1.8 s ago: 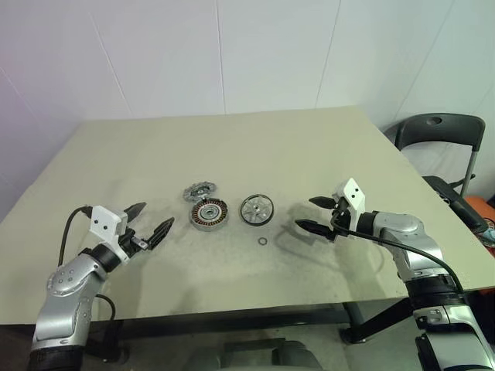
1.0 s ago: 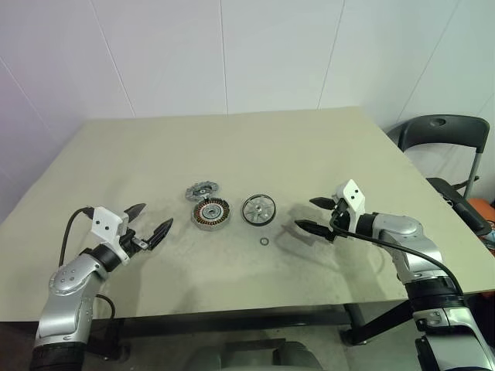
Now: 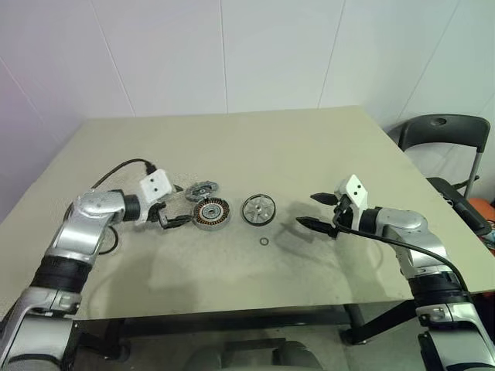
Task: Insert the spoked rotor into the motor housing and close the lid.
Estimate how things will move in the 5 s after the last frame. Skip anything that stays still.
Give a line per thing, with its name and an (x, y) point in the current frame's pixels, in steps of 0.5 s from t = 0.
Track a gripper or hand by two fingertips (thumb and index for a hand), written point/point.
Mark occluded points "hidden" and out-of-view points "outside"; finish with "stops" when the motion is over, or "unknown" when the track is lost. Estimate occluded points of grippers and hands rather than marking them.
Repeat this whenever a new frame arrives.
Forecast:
motor housing with copper coils: (211, 214) (212, 213) (213, 212) (211, 214) (231, 238) (229, 241) stops
grey metal lid: (202, 191) (203, 190) (204, 189) (198, 192) (224, 209) stops
small dark washer: (265, 241) (265, 240) (265, 240) (265, 240) (265, 240) (265, 240) (265, 240) (265, 240) (262, 239) (246, 233) (230, 236)
left gripper: (184, 189)/(194, 217) (197, 194)/(200, 225) (208, 197)/(207, 227) (211, 201)/(210, 230) (228, 225)/(223, 254) (226, 225)/(219, 269) (219, 224)/(217, 268) (201, 226)/(210, 258) (188, 237)/(203, 266) (185, 242)/(202, 272) (184, 246)/(200, 275)
right gripper: (310, 196)/(295, 218) (310, 195)/(295, 218) (309, 194)/(294, 216) (308, 194)/(293, 216) (309, 195)/(293, 217) (303, 201)/(289, 224) (290, 211)/(278, 235) (271, 222)/(262, 247) (261, 227)/(254, 250) (246, 225)/(242, 239) (231, 228)/(231, 236)

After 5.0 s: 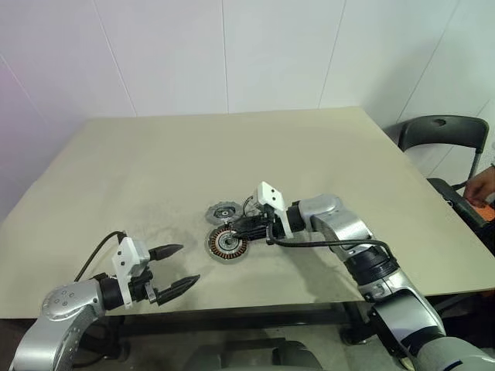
left gripper: (184, 246)/(200, 275) (179, 246)/(198, 275) (175, 247)/(196, 275) (171, 246)/(191, 274) (167, 245)/(187, 273) (161, 242)/(182, 270) (160, 241)/(181, 268) stops
right gripper: (231, 228)/(231, 236) (227, 233)/(227, 239) (222, 237)/(222, 243) (222, 228)/(222, 241) (221, 218)/(220, 242) (222, 218)/(220, 236) (226, 226)/(225, 235) (228, 231)/(228, 235) (219, 232)/(219, 237) (213, 234)/(213, 239) (220, 238)/(221, 242)
person's hand: (478, 202)/(472, 205) (462, 197)/(457, 201) (446, 192)/(442, 196) (440, 188)/(436, 191) (438, 186)/(433, 188) (437, 185)/(432, 188) (433, 183)/(428, 186) (431, 182)/(427, 185) (435, 182)/(430, 186) (445, 183)/(436, 187) outside

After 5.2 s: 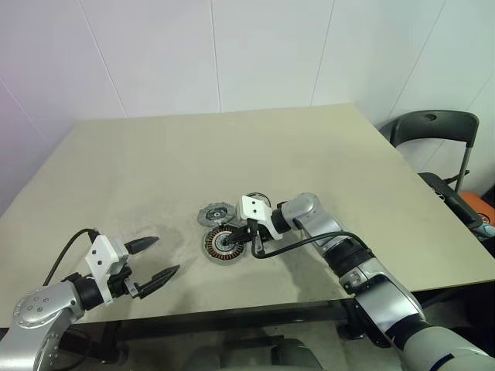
spoked rotor: (254, 209) (254, 209) (254, 209) (254, 209) (254, 209) (254, 209) (255, 209) (255, 209) (245, 200) (179, 231) (164, 244)
left gripper: (159, 238)/(180, 265) (159, 238)/(180, 265) (159, 238)/(180, 265) (159, 238)/(180, 265) (159, 238)/(180, 266) (159, 238)/(180, 266) (153, 238)/(176, 264) (152, 238)/(174, 264) (151, 238)/(173, 263) (140, 246)/(163, 264) (132, 260)/(150, 267)
right gripper: (224, 240)/(224, 243) (218, 236)/(219, 240) (216, 227)/(216, 231) (216, 228)/(215, 232) (220, 232)/(220, 236) (221, 226)/(221, 230) (261, 211)/(260, 216) (287, 215)/(284, 217) (275, 216)/(273, 217) (274, 212)/(270, 219) (278, 208)/(273, 228)
person's hand: outside outside (493, 219)/(489, 223) (482, 212)/(476, 217) (471, 206)/(464, 209) (463, 200)/(454, 203) (473, 190)/(464, 192) (269, 179)/(271, 190) (246, 185)/(237, 188) (189, 217)/(182, 216) (251, 208)/(242, 207)

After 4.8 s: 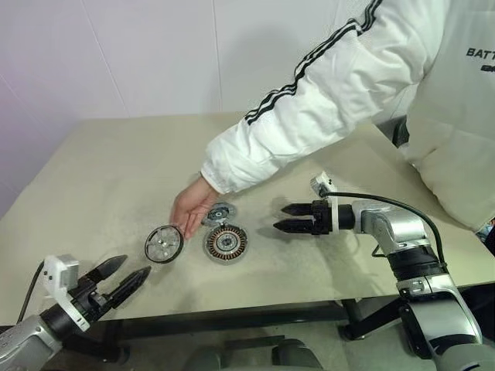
spoked rotor: (164, 244) (164, 244) (164, 244) (166, 240) (174, 240) (172, 238) (189, 222) (214, 213) (227, 221) (232, 234) (230, 241)
left gripper: (128, 256)/(151, 267) (139, 267)/(149, 267) (150, 257)/(155, 250) (159, 250)/(163, 241) (162, 243)/(165, 234) (165, 248)/(166, 244) (179, 234)/(181, 229) (202, 223)/(205, 218) (214, 230)/(218, 225) (218, 238)/(223, 232) (200, 238)/(205, 235)
right gripper: (281, 209)/(273, 225) (275, 205)/(272, 233) (273, 202)/(273, 237) (273, 202)/(274, 236) (273, 202)/(273, 236) (272, 201)/(271, 234) (272, 200)/(270, 234) (273, 199)/(271, 232) (273, 198)/(271, 230) (273, 197)/(271, 230) (268, 199)/(266, 232)
person's hand: (181, 231)/(172, 229) (357, 174)/(346, 175) (471, 181)/(463, 183) (474, 196)/(466, 198) (480, 206)/(473, 207) stops

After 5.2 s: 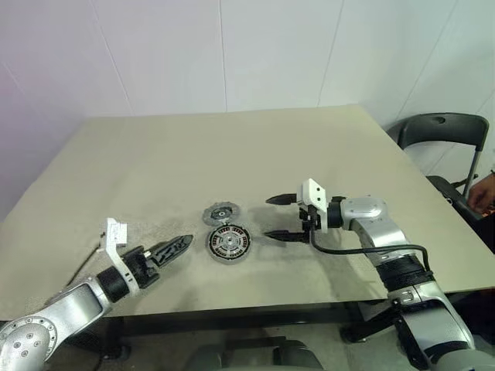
motor housing with copper coils: (230, 243) (230, 243) (228, 243) (228, 243) (227, 244) (224, 243) (223, 235) (232, 244) (222, 245) stops
grey metal lid: (222, 213) (222, 213) (221, 213) (221, 213) (220, 214) (218, 213) (241, 210) (261, 222) (262, 235) stops
spoked rotor: (229, 242) (230, 242) (228, 242) (228, 242) (227, 242) (224, 240) (223, 233) (234, 240) (224, 243) stops
left gripper: (188, 237)/(193, 236) (133, 219)/(160, 233) (134, 223)/(161, 237) (142, 226)/(168, 241) (142, 230)/(169, 243) (142, 229)/(169, 243) (143, 227)/(170, 242) (144, 225)/(170, 239) (145, 225)/(171, 239) (145, 223)/(172, 237) (145, 218)/(171, 233)
right gripper: (265, 201)/(263, 233) (221, 226)/(220, 230) (224, 236)/(224, 240) (237, 220)/(249, 239) (238, 226)/(265, 248) (239, 231)/(259, 247) (238, 233)/(249, 241) (243, 242)/(252, 255) (233, 244)/(239, 257) (230, 211)/(238, 238) (276, 214)/(271, 230)
person's hand: (478, 207)/(471, 209) (481, 209)/(474, 211) (476, 208)/(469, 209) (479, 208)/(472, 209) (476, 204)/(469, 206) (472, 202)/(465, 204) (469, 200)/(461, 201) (472, 202)/(465, 204) stops

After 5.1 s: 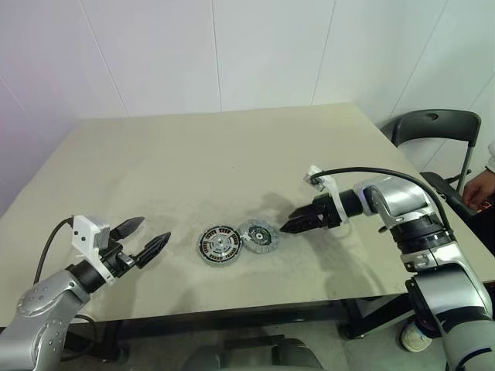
grey metal lid: (259, 237) (259, 237) (256, 235) (251, 231) (249, 228) (249, 228) (250, 227) (251, 223) (235, 227) (219, 230) (213, 232)
left gripper: (145, 217)/(171, 232) (146, 215)/(172, 229) (145, 216)/(172, 229) (145, 215)/(172, 228) (145, 214)/(172, 227) (145, 214)/(172, 227) (145, 213)/(172, 226) (145, 213)/(172, 226) (137, 212)/(164, 226) (129, 211)/(157, 225) (124, 209)/(153, 223)
right gripper: (288, 216)/(279, 230) (277, 245)/(273, 250) (261, 249)/(255, 255) (261, 243)/(249, 240) (263, 239)/(247, 228) (263, 237)/(246, 222) (260, 233)/(246, 217) (255, 226)/(241, 212) (241, 221)/(230, 211) (226, 216)/(220, 211) (231, 207)/(217, 216)
person's hand: (473, 204)/(466, 206) (473, 204)/(466, 206) (470, 208)/(463, 209) outside outside (451, 183)/(443, 186) (460, 184)/(452, 186) (466, 196)/(456, 197) (465, 194)/(455, 195) (464, 192)/(454, 192) (465, 173)/(453, 174)

